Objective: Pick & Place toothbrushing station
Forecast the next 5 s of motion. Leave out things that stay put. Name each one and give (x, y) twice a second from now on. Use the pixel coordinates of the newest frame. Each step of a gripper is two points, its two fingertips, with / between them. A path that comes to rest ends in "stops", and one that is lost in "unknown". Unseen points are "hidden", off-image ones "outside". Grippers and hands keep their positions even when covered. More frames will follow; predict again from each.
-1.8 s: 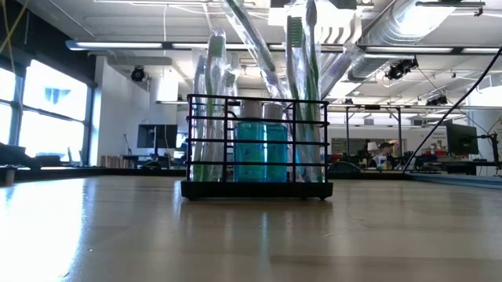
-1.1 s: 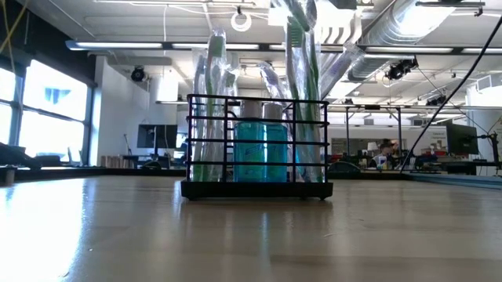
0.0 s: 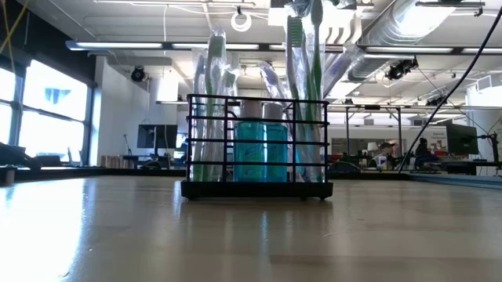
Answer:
wrapped green toothbrush: (301, 2) (301, 3) (295, 5) hidden hidden hidden hidden hidden hidden hidden (171, 2)

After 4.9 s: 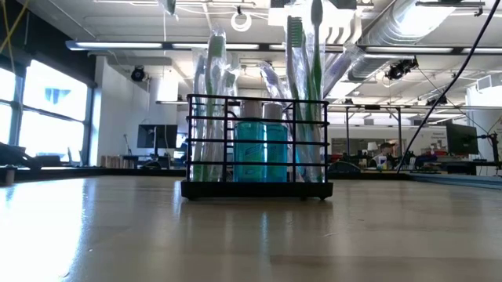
wrapped green toothbrush: (168, 2) (182, 3) (196, 10) (210, 35) (210, 63) (209, 80) (207, 89) (203, 88) (200, 92) (200, 104) (200, 104)
robot's left gripper: outside outside outside outside (223, 25)/(223, 24) (220, 58)/(220, 57) (223, 55)/(223, 52) (224, 31)/(221, 17) (228, 6)/outside outside outside

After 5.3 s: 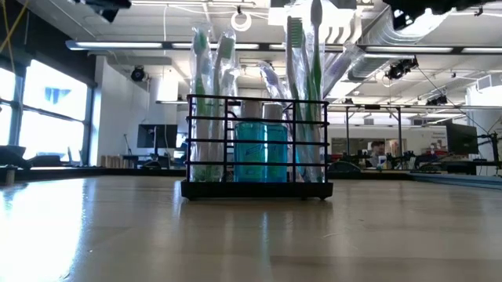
robot's left gripper: outside (123, 45)/(123, 45) (118, 61)/(118, 61) (120, 69)/(120, 69) (121, 75)/(121, 75) stops
robot's right gripper: outside (384, 32)/(384, 32) (385, 42)/(385, 42) (381, 35)/(381, 35) (378, 43)/(378, 43) (379, 75)/(379, 75) (390, 110)/(390, 110) (390, 110)/(390, 110) (391, 85)/(391, 85) (400, 45)/(400, 45) (401, 42)/(401, 42)

